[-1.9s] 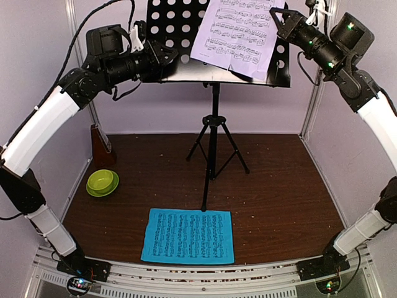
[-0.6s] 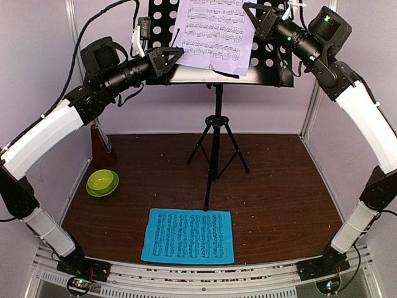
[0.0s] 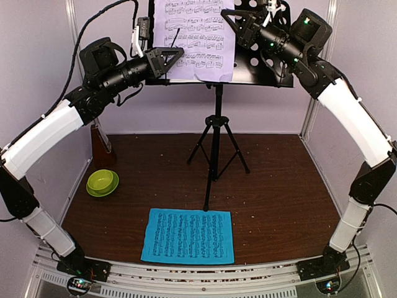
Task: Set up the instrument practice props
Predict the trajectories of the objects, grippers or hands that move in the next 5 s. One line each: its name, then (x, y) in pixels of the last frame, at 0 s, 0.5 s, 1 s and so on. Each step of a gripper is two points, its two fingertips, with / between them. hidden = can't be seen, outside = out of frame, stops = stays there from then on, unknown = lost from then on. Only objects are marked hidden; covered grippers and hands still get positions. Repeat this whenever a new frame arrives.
robot's left gripper: (183, 51)/(183, 51) (182, 51)/(183, 51) (182, 52)/(183, 51) (176, 52)/(186, 50) (152, 49)/(169, 46) (112, 70)/(130, 60) (106, 133)/(126, 123) (115, 176)/(133, 169) (122, 180)/(141, 175) (130, 180)/(150, 176) (132, 178)/(151, 174)
robot's right gripper: (224, 12)/(224, 12) (217, 17)/(221, 15) (215, 18)/(227, 13) (214, 17)/(232, 12) (213, 18)/(236, 12) outside (284, 42)/(300, 44) (275, 148)/(288, 147) (248, 193)/(260, 193) (231, 205)/(240, 207) (226, 214)/(233, 215)

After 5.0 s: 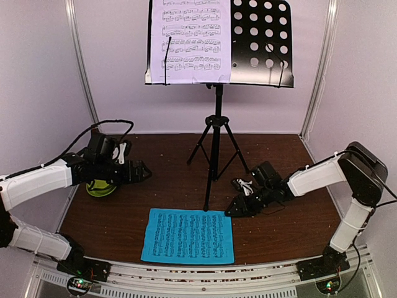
blue sheet music: (189, 237) (186, 238) (195, 243) (206, 224) (217, 219) (224, 220) (225, 211) (224, 194) (220, 182) (214, 184) (209, 189)
robot's left gripper: (132, 178)/(151, 174) (131, 177)/(149, 173) (130, 178)/(148, 174) (134, 186)/(150, 185) (150, 189)/(161, 199) (171, 202)/(177, 214) (179, 201)/(179, 202) (182, 168)/(182, 168) (187, 172)/(187, 172) (187, 174)/(187, 174) (190, 182)/(190, 182)
robot's right gripper: (225, 214)/(232, 215) (220, 210)/(220, 210) (226, 211)/(226, 211) (238, 195)/(239, 194) (254, 193)/(254, 192) (261, 193)/(261, 193) (266, 190)/(266, 187) (264, 189)/(274, 164) (253, 185)/(265, 157) (247, 183)/(257, 155) (223, 186)/(225, 155)

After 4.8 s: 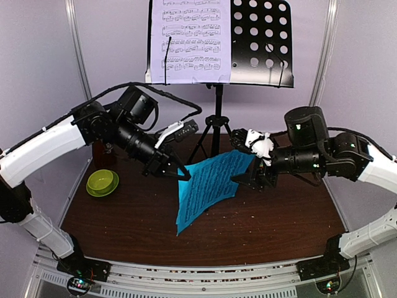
blue sheet music: (210, 184) (209, 194) (212, 202) (216, 204) (217, 188) (221, 156) (230, 125) (237, 101) (241, 61) (230, 43) (220, 33)
robot's left gripper: (189, 178)/(189, 178) (189, 188)/(189, 188) (192, 194)/(191, 194) (191, 193)/(191, 194) (183, 168)/(183, 186) (172, 138)/(178, 157) (187, 114)/(190, 125) (199, 76)/(199, 76) (204, 33)/(205, 33) (196, 11)/(196, 10) (185, 11)/(185, 11)
robot's right gripper: (231, 180)/(238, 151) (220, 194)/(220, 161) (218, 191)/(217, 173) (218, 187)/(218, 185) (228, 181)/(228, 181) (253, 143)/(253, 143) (274, 109)/(274, 109) (286, 91)/(286, 91) (299, 72)/(302, 73) (296, 52)/(307, 57) (285, 60)/(297, 63)

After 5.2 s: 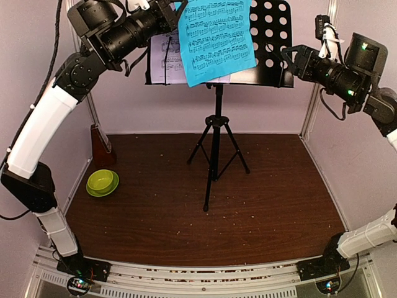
blue sheet music: (217, 28) (223, 23) (226, 21) (228, 22) (229, 23) (227, 22) (239, 28) (240, 31) (244, 22) (254, 31) (258, 34)
robot's left gripper: (186, 1)/(186, 1) outside outside outside outside outside (206, 4)/(206, 4) (207, 2)/(207, 2) outside (220, 12)/(220, 12) (221, 11)/(221, 11)
robot's right gripper: (283, 51)/(296, 55) (270, 58)/(285, 59) (276, 63)/(288, 64) (273, 59)/(283, 60) (272, 59)/(272, 59) (274, 58)/(274, 58) (268, 55)/(268, 55) (265, 54)/(265, 54) stops

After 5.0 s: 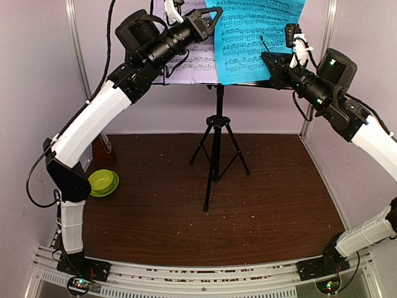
blue sheet music: (257, 34) (262, 41) (262, 42) (261, 43) (261, 45) (261, 49) (262, 47) (262, 43) (261, 44) (262, 46) (263, 48)
robot's left gripper: (221, 11)/(221, 11) (227, 21)/(231, 20) (223, 22)/(232, 20) (209, 13)/(226, 9) (200, 13)/(217, 11) (210, 24)/(218, 24) (217, 19)/(221, 19) (219, 16)/(219, 16) (213, 9)/(213, 10) (214, 23)/(224, 28) (213, 9)/(213, 9)

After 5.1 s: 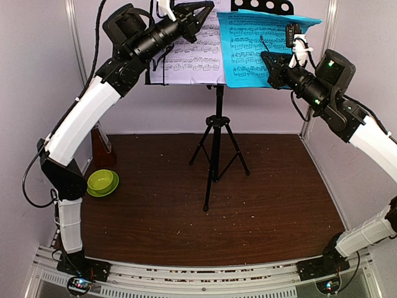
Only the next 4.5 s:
blue sheet music: (264, 48) (264, 50) (264, 52) (264, 52) (262, 49) (258, 43) (263, 51) (251, 45) stops
robot's left gripper: (212, 5)/(212, 5) (199, 28)/(210, 35) (198, 18)/(209, 30) (213, 25)/(223, 38) (229, 33)/(229, 34) (224, 20)/(224, 20) (230, 32)/(230, 32) (214, 21)/(214, 21) stops

